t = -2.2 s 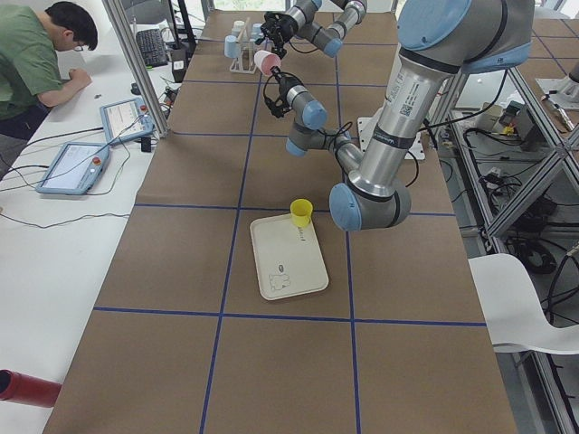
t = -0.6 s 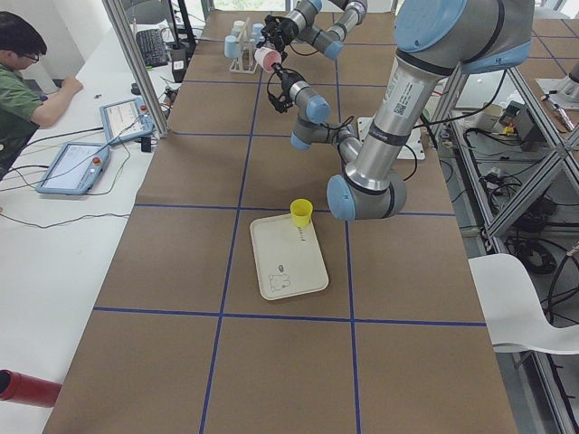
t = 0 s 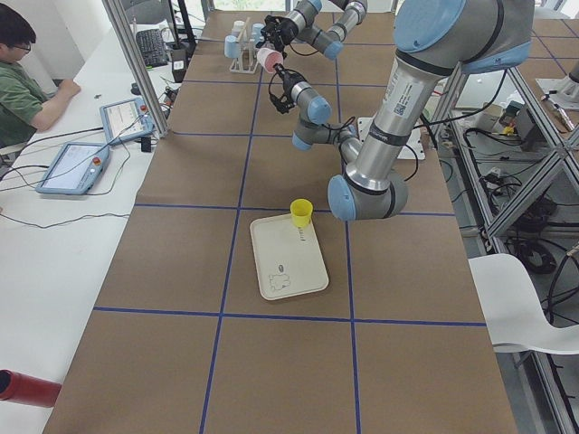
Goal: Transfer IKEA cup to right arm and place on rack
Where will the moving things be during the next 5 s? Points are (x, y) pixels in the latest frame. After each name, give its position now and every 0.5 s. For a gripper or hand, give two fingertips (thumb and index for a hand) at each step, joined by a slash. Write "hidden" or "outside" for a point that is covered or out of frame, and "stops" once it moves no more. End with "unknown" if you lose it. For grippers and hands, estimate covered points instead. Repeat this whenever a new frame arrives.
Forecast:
pink cup: (269, 59) (270, 58) (269, 56) (263, 53) (256, 49) (247, 44) (237, 40) (236, 35) (243, 30) (250, 25) (252, 24)
robot's left gripper: (276, 67)/(275, 66) (277, 66)/(276, 65) (278, 67)/(275, 64) (280, 74)/(271, 59) (278, 76)/(268, 60) (269, 91)/(263, 71) (252, 117)/(248, 94) (238, 134)/(235, 109) (251, 174)/(250, 152) (260, 203)/(260, 181) (262, 209)/(263, 186)
robot's right gripper: (259, 51)/(267, 69) (259, 51)/(267, 69) (258, 54)/(265, 68) (258, 53)/(263, 67) (249, 43)/(254, 57) (235, 35)/(239, 46) (228, 33)/(232, 39) (226, 30)/(231, 31) (232, 25)/(237, 21) (242, 18)/(246, 12) (245, 16)/(249, 9)

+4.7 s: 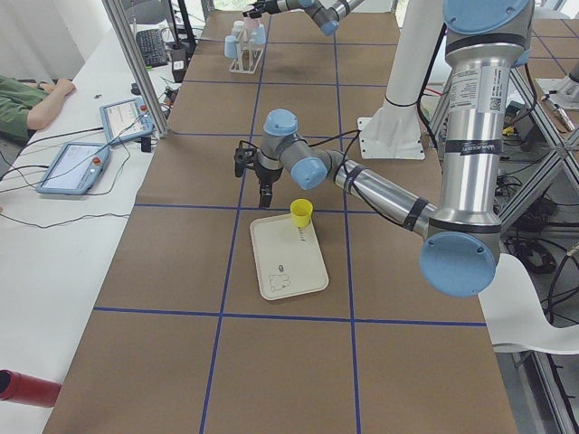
pink cup: (252, 24) (252, 25) (252, 26) (252, 27) (253, 28) (253, 29) (254, 31) (254, 32) (255, 35) (255, 38) (256, 40)
robot's right gripper: (244, 17)/(248, 10) (245, 17)/(250, 10) (245, 20)/(250, 13) (245, 20)/(250, 13) (245, 22)/(250, 15) (246, 23)/(251, 17) (247, 25)/(251, 18) (247, 28)/(252, 21) stops

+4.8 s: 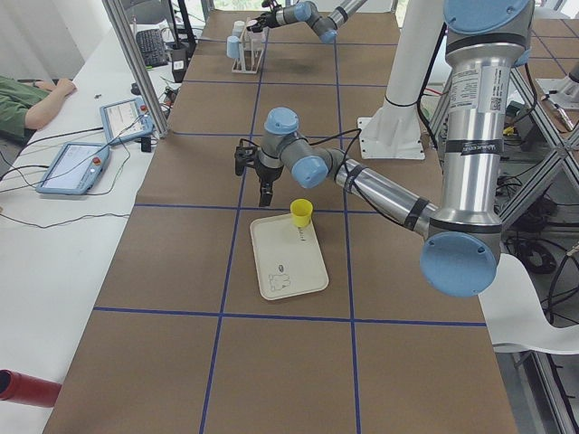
robot's left gripper: (262, 206)/(262, 184) (262, 206)/(262, 184) (262, 206)/(262, 184) (266, 211)/(266, 189) (274, 223)/(274, 200) (285, 228)/(283, 206) (297, 226)/(294, 205) (304, 228)/(301, 207) (307, 228)/(304, 209) (304, 227)/(303, 209) (304, 224)/(303, 215)
robot's right gripper: (249, 30)/(253, 23) (249, 31)/(255, 22) (248, 30)/(255, 21) (246, 20)/(252, 14) (248, 17)/(253, 18) (255, 35)/(259, 45) (260, 47)/(265, 59) (263, 53)/(267, 64) stops

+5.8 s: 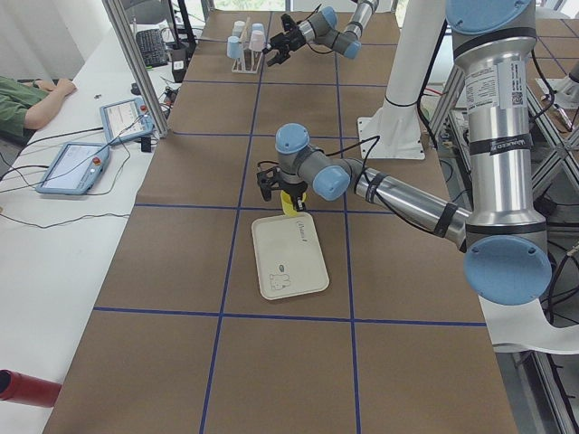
yellow cup: (291, 203) (260, 176) (256, 147) (252, 119) (263, 98) (277, 79) (283, 73) (286, 71) (289, 69) stops
hand on the right: (56, 84)/(61, 79) (56, 84)/(61, 79) (56, 84)/(61, 79) (56, 84)/(61, 79) (56, 84)/(61, 79) (56, 84)/(61, 79) (68, 79)/(75, 76) (84, 73)/(92, 73) (99, 67)/(109, 69) stops
robot's left gripper: (299, 210)/(299, 210) (267, 183)/(266, 182) (257, 157)/(257, 156) (258, 124)/(258, 124) (272, 105)/(272, 105) (285, 85)/(284, 84) (287, 81)/(286, 80) (287, 77)/(287, 76) (293, 78)/(293, 77) (295, 75)/(295, 74) (296, 74)/(296, 73)
robot's right gripper: (264, 55)/(268, 66) (268, 60)/(272, 71) (270, 61)/(274, 72) (270, 58)/(274, 71) (274, 53)/(278, 70) (282, 54)/(286, 73) stops

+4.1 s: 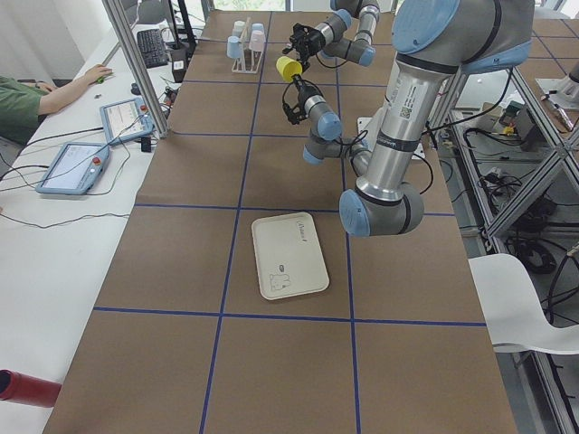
yellow cup: (289, 69) (290, 67) (291, 66) (291, 65) (284, 63) (278, 61) (265, 56) (250, 50) (241, 44) (242, 37) (246, 31)
robot's left gripper: (294, 78)/(293, 77) (295, 75)/(295, 74) (296, 74)/(296, 73) (296, 73)/(296, 72) (299, 76)/(294, 65) (299, 84)/(293, 65) (294, 103)/(292, 82) (276, 132)/(275, 110) (252, 160)/(251, 136) (239, 178)/(236, 153) (232, 206)/(231, 180)
robot's right gripper: (285, 56)/(289, 76) (285, 57)/(289, 76) (284, 57)/(289, 76) (283, 59)/(288, 76) (280, 58)/(283, 73) (271, 54)/(275, 68) (259, 64)/(261, 72) (244, 55)/(248, 59) (235, 44)/(240, 42) (235, 38)/(241, 32) (240, 33)/(245, 25)

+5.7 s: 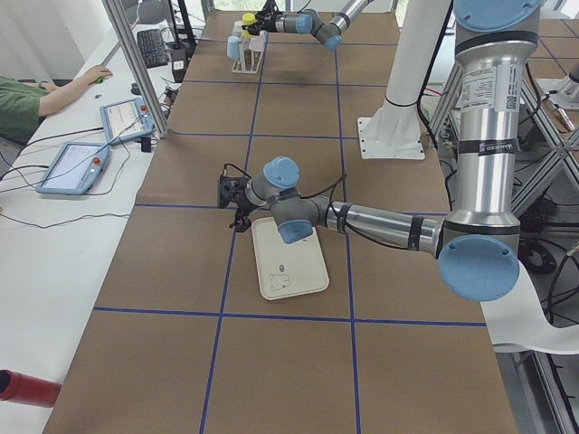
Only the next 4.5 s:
yellow cup: (250, 25) (251, 27) (253, 28) (254, 30) (255, 33) (256, 35) (256, 38) (256, 42) (256, 46) (256, 49)
robot's right gripper: (244, 28)/(249, 19) (245, 33)/(250, 23) (247, 35)/(252, 25) (249, 36)/(253, 26) (249, 38)/(254, 29) (250, 40)/(254, 30) (250, 42)/(254, 33) (250, 43)/(254, 33) (250, 45)/(256, 32) (250, 39)/(255, 26)

